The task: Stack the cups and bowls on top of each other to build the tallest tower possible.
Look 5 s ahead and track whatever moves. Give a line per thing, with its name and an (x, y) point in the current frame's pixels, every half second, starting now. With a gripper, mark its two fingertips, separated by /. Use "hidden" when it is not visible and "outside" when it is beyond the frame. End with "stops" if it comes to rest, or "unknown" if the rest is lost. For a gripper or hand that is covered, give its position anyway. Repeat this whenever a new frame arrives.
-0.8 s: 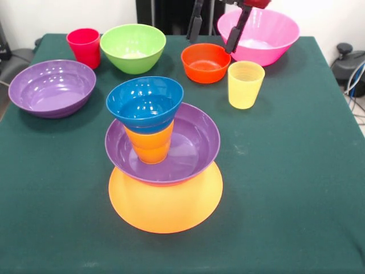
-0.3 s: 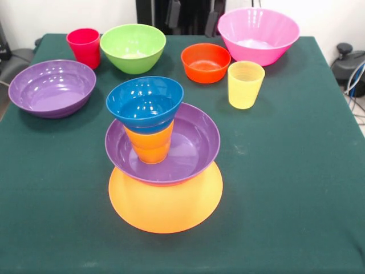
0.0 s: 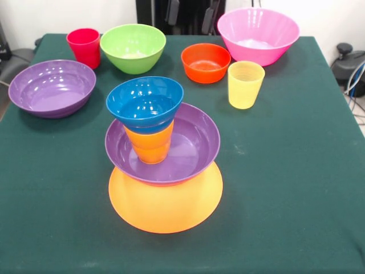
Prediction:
green bowl: (133, 49) (133, 49) (133, 49) (133, 49) (133, 49) (133, 45) (133, 45) (133, 45) (132, 44) (128, 42) (137, 31)
gripper: (205, 31)/(178, 24) (202, 38)/(180, 32) (187, 49)/(167, 43) (173, 61)/(154, 54) (163, 68)/(146, 62) (159, 57)/(143, 50) (159, 49)/(143, 41) (156, 54)/(141, 46) (155, 59)/(140, 51) (150, 56)/(150, 56) (163, 42)/(163, 42)

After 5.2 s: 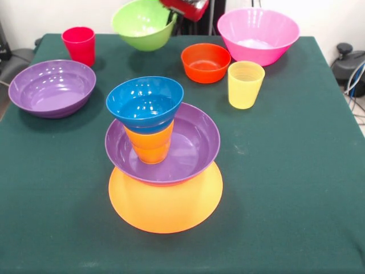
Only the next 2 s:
green bowl: (144, 24) (163, 26) (159, 31) (169, 5) (162, 0)
gripper: (173, 34)/(173, 34) (196, 37)/(196, 37) (197, 43)/(197, 43) outside outside

